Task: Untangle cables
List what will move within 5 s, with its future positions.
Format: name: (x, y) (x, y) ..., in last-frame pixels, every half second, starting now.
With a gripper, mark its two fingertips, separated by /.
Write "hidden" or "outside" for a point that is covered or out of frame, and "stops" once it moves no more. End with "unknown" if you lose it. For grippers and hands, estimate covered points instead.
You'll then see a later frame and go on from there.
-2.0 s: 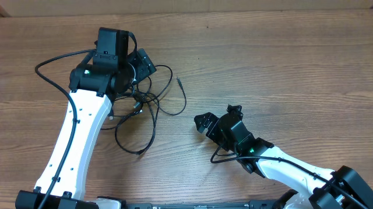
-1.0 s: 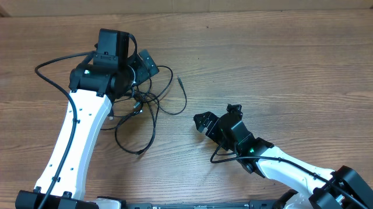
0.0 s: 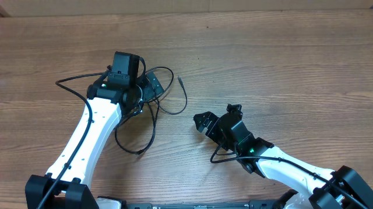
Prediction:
robot's left gripper: (134, 102)/(158, 86) (134, 101)/(157, 87) (144, 104)/(167, 92) (146, 102)/(168, 91) (146, 103)/(169, 90) (147, 103)/(170, 90) (147, 103)/(170, 90) (149, 103)/(171, 91) (160, 116)/(177, 108) (158, 102)/(179, 102) (167, 93)/(176, 97)

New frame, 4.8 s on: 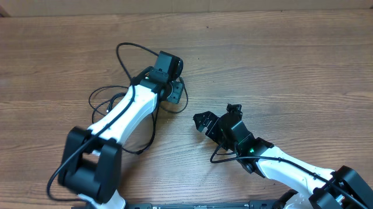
short black cable: (148, 102) (149, 105) (150, 105) (150, 106) (151, 107) (155, 108) (158, 108) (159, 107) stops
robot's left gripper: (162, 86)/(177, 91) (171, 95)/(171, 96) (174, 95)/(174, 95) (175, 95)/(175, 95) (176, 94)/(176, 94) (193, 83)/(194, 83) (195, 79)/(195, 79) (194, 79)/(194, 79) (190, 78)/(191, 78) (190, 77)/(190, 77) (191, 71)/(191, 71)

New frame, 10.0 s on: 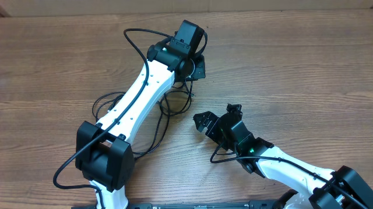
short black cable: (160, 106) (160, 106) (160, 107) (161, 108) (161, 109) (161, 109) (160, 110) (159, 110) (159, 108) (159, 105) (153, 101)
robot's left gripper: (194, 72)/(194, 72) (194, 73)/(194, 73) (194, 73)/(194, 73) (194, 74)/(195, 74) (194, 77)/(194, 77) (194, 77)/(194, 77) (189, 80)/(189, 80) (186, 79)/(187, 78) (191, 75)/(191, 75) (189, 65)/(190, 65) (168, 47)/(168, 47)
robot's right gripper: (196, 117)/(214, 129) (196, 117)/(214, 129) (196, 117)/(214, 129) (196, 117)/(214, 129) (196, 117)/(214, 129) (196, 117)/(214, 129) (196, 117)/(214, 129) (194, 113)/(211, 125) (191, 113)/(207, 125) (187, 114)/(203, 123) (180, 109)/(195, 111)

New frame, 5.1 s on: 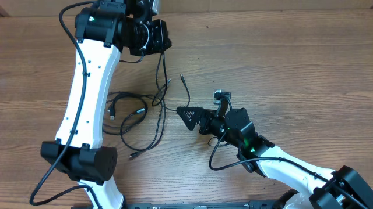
long black coiled cable: (133, 114) (142, 108) (173, 112) (173, 111) (175, 111) stops
short black cable: (152, 100) (178, 73) (205, 63) (209, 66) (219, 67) (238, 76) (238, 81) (238, 84) (234, 83) (233, 70) (246, 80)
robot's left gripper: (171, 44)/(171, 44) (190, 7)/(190, 7) (208, 9)/(208, 9) (207, 25)/(207, 25) (208, 27)/(208, 27) (243, 40)/(243, 40) (248, 53)/(248, 53) (255, 56)/(255, 56) (253, 51)/(253, 51) (249, 40)/(249, 40) (281, 57)/(281, 57)
robot's right gripper: (179, 109)/(195, 110) (170, 114)/(189, 108) (174, 101)/(195, 90) (196, 91)/(196, 91) (226, 85)/(226, 85) (240, 85)/(240, 85) (236, 89)/(236, 89) (233, 88)/(237, 89) (224, 100)/(232, 100) (218, 104)/(229, 101) (226, 95)/(236, 95)

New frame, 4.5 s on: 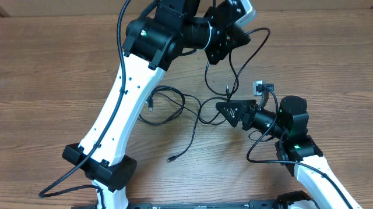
long black coiled cable: (177, 112) (177, 112) (178, 111) (179, 110) (185, 108) (192, 107) (194, 110) stops
short black cable: (233, 70) (246, 80) (259, 90) (277, 97) (318, 96) (351, 98) (341, 105) (336, 105) (335, 103) stops
robot's left gripper: (249, 40)/(249, 40) (281, 57)/(281, 57) (265, 48)/(265, 49) (240, 34)/(254, 50) (225, 31)/(249, 53) (220, 30)/(246, 53) (214, 36)/(240, 58) (212, 59)/(236, 74) (215, 80)/(227, 85) (215, 76)/(236, 89) (237, 90)/(249, 111)
robot's right gripper: (218, 104)/(229, 101) (226, 95)/(236, 95) (252, 87)/(252, 87) (307, 67)/(307, 67) (364, 54)/(364, 54) outside (370, 76)/(370, 76) (344, 92)/(344, 92) (342, 88)/(342, 88) (348, 81)/(349, 82) (348, 82)/(348, 83)

